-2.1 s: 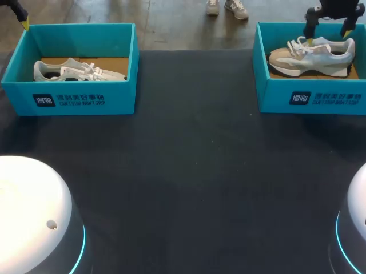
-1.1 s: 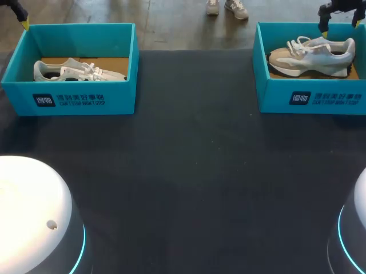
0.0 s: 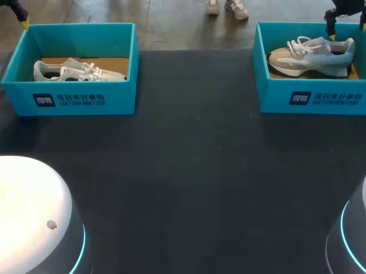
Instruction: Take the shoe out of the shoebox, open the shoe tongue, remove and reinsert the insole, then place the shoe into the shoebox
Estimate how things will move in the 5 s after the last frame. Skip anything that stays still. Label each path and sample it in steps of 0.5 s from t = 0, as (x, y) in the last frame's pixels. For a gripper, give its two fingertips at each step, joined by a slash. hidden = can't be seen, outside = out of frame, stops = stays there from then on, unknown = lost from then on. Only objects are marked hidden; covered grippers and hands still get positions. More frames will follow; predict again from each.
beige and white sneaker: (312, 58) (312, 58) (312, 58) (312, 58) (312, 58) (312, 58) (312, 57) (312, 51) (313, 40) (314, 28) (314, 14)
robot's right gripper: (335, 38)/(361, 28) (339, 40)/(362, 32) (341, 43)/(363, 36) (341, 46)/(361, 41) (340, 50)/(357, 47) (341, 53)/(356, 51) (342, 54)/(354, 53) (348, 54)/(351, 53) (349, 44)/(352, 44) (356, 25)/(359, 24) (361, 8)/(365, 7)

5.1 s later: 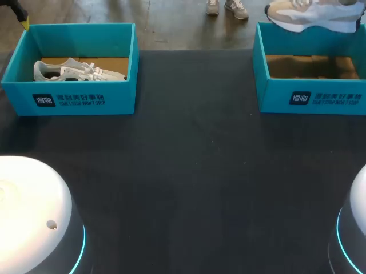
beige and white sneaker: (314, 11) (313, 2) (299, 11) (271, 34) (246, 58) (224, 84) (213, 104) (208, 124) (206, 145) (206, 153) (207, 155)
robot's right gripper: (363, 4)/outside outside (352, 5)/(356, 4) (323, 26)/(327, 26) (309, 48)/(314, 47) (286, 73)/(290, 72) (271, 96)/(275, 96) (264, 118)/(268, 117) (256, 139)/(260, 139) (255, 147)/(259, 146) (255, 149)/(259, 149)

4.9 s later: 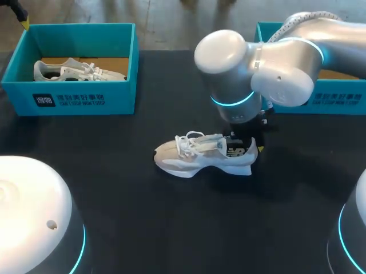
robot's right gripper: (255, 149)/(259, 149) (246, 147)/(263, 145) (240, 129)/(272, 127) (245, 119)/(279, 117) (248, 119)/(280, 110) (263, 123)/(288, 110) (267, 121)/(287, 110) (273, 128)/(284, 107) (284, 132)/(290, 109) (289, 144)/(290, 120) (305, 148)/(303, 124)

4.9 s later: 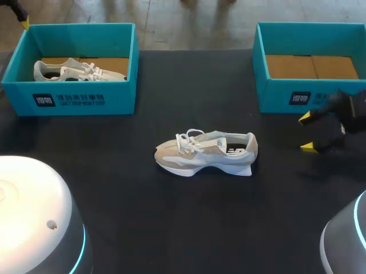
robot's right gripper: (301, 147)/(300, 124) (312, 154)/(309, 130) (311, 155)/(309, 131) (303, 157)/(301, 133) (284, 159)/(284, 135) (265, 162)/(268, 139) (257, 166)/(261, 143) (251, 165)/(255, 142) (248, 165)/(253, 143) (241, 166)/(246, 145) (239, 167)/(243, 146)

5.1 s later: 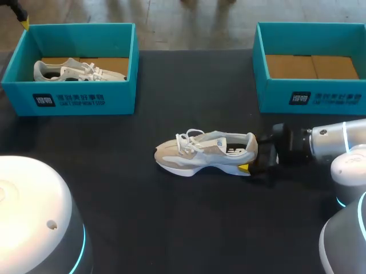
robot's left gripper: (25, 27)/outside (25, 27)/outside (25, 27)/outside (32, 29)/(4, 37) (61, 33)/(31, 44) (75, 38)/(50, 55) (81, 40)/(63, 60) (92, 54)/(84, 74) (97, 68)/(104, 86) (111, 86)/(130, 97) (116, 87)/(138, 95)

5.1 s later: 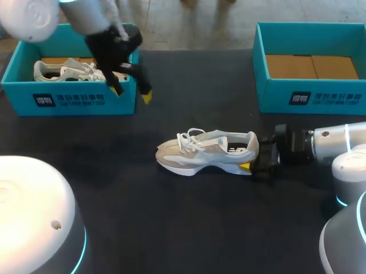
robot's left gripper: (120, 91)/(144, 98) (142, 105)/(172, 107) (164, 115)/(195, 117) (179, 118)/(210, 121) (187, 122)/(217, 127) (206, 128)/(235, 136) (209, 134)/(237, 142) (204, 139)/(231, 147) (196, 139)/(224, 148) (192, 137)/(220, 145) (184, 138)/(213, 143)

